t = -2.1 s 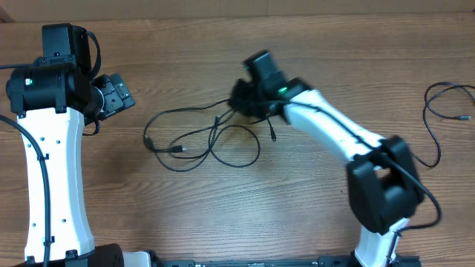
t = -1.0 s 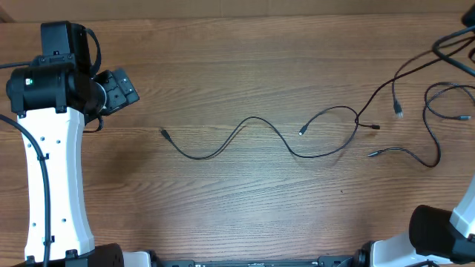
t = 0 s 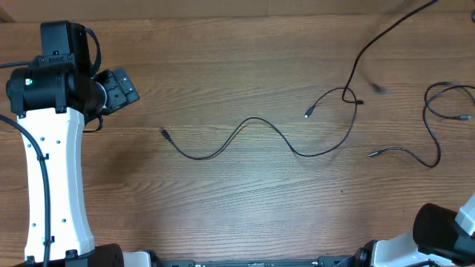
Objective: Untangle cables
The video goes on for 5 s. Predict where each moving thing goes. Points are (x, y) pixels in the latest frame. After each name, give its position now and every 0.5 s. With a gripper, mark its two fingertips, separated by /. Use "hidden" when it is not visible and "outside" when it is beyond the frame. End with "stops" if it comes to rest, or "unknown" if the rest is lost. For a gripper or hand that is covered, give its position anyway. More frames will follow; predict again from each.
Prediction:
thick black USB cable: (386, 48) (409, 49) (409, 50) (436, 50) (422, 101) (412, 131) (401, 136) (395, 143) stops
thin black cable: (273, 130) (263, 136) (244, 143) (232, 147) stops
robot's left gripper: (91, 115)/(129, 94) (91, 114)/(129, 94) (92, 115)/(129, 94) (92, 115)/(129, 94) (92, 115)/(129, 95) (92, 115)/(129, 95) (98, 111)/(137, 94) stops
robot's right gripper: outside outside outside outside outside outside (370, 56)/(402, 76) (283, 96)/(317, 99) (230, 121)/(264, 121) (220, 131)/(253, 132) (224, 134)/(256, 136)

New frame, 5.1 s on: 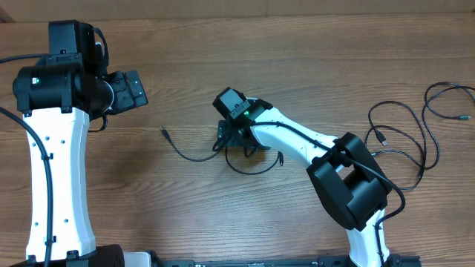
thin black cable: (232, 147) (250, 152) (253, 151) (253, 151) (253, 151) (253, 151) (253, 151) (253, 151) (253, 151) (253, 151) (268, 147)
robot's left gripper: (100, 110)/(141, 95) (100, 111)/(141, 96) (100, 111)/(141, 96) (100, 111)/(141, 96) (100, 112)/(141, 97) (101, 113)/(143, 99) (144, 105)/(185, 110) (153, 108)/(194, 116) stops
robot's right gripper: (227, 138)/(258, 141) (259, 146)/(259, 146) (310, 87)/(310, 87) (286, 81)/(320, 94) (262, 96)/(298, 109) (268, 88)/(304, 104) (242, 121)/(275, 132) (238, 124)/(269, 136) (239, 133)/(268, 145) (253, 142)/(254, 142) (272, 131)/(272, 131)

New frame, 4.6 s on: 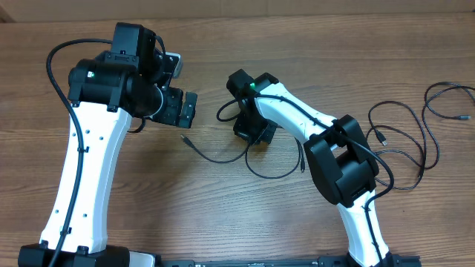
thin black cable: (253, 151) (272, 146) (281, 131) (278, 132) (278, 132) (278, 132) (279, 132) (279, 133) (280, 133) (280, 132) (302, 118)
robot's right gripper: (253, 142)/(253, 142) (283, 120)/(283, 120) (425, 46)/(425, 46) (366, 77)/(396, 94) (317, 135)/(345, 143) (308, 154)/(329, 163) (319, 165)/(326, 168) (319, 170)/(327, 173) (318, 169)/(326, 172) (318, 168)/(319, 168) (352, 134)/(352, 134)

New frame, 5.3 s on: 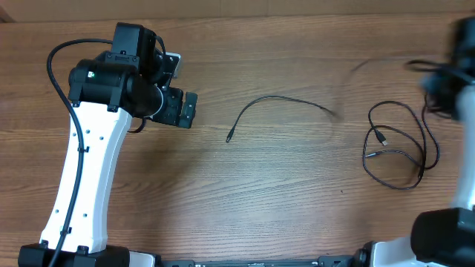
thin black cable: (332, 98) (355, 110) (381, 117) (396, 122) (386, 133) (375, 145) stops
robot's right gripper: (455, 101)/(455, 101) outside outside outside (459, 85)/(467, 93) (377, 79)/(397, 91) (312, 115)/(331, 125) (311, 121)/(328, 133) (320, 130)/(320, 130) (320, 129)/(329, 136) (315, 123)/(328, 133)

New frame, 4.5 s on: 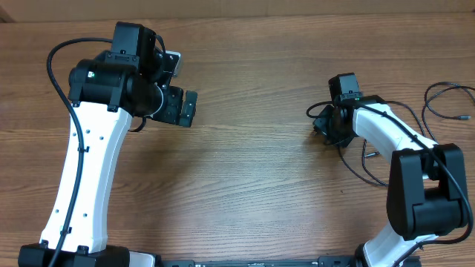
thin black cable: (375, 145) (375, 145) (375, 145) (375, 145) (392, 143) (399, 137) stops
robot's left gripper: (153, 105)/(194, 113) (153, 105)/(194, 113) (153, 105)/(194, 113) (153, 106)/(194, 113) (153, 106)/(194, 113) (154, 100)/(194, 107) (152, 110)/(194, 111) (138, 150)/(182, 146) (115, 172)/(161, 167) (111, 194)/(158, 189) (111, 194)/(158, 189)
robot's right gripper: (320, 129)/(329, 136) (315, 123)/(328, 133) (315, 130)/(319, 134) (317, 133)/(317, 133) (413, 107)/(413, 107) (402, 93)/(426, 114) (329, 107)/(365, 115) (337, 116)/(377, 125) (360, 140)/(403, 148) (359, 140)/(402, 148) (366, 131)/(411, 139)

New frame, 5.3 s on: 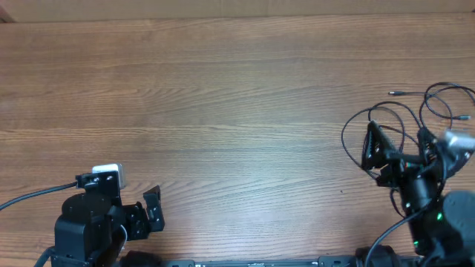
robot's left gripper: (111, 195)/(158, 189) (111, 195)/(158, 189) (111, 195)/(158, 189) (111, 195)/(158, 189) (111, 195)/(158, 189) (111, 195)/(158, 189) (109, 181)/(153, 173) (122, 162)/(162, 159) (118, 148)/(161, 147) (130, 156)/(170, 157) (131, 156)/(171, 158)
robot's right gripper: (372, 124)/(417, 128) (361, 142)/(402, 138) (351, 142)/(389, 141) (342, 148)/(377, 149) stops

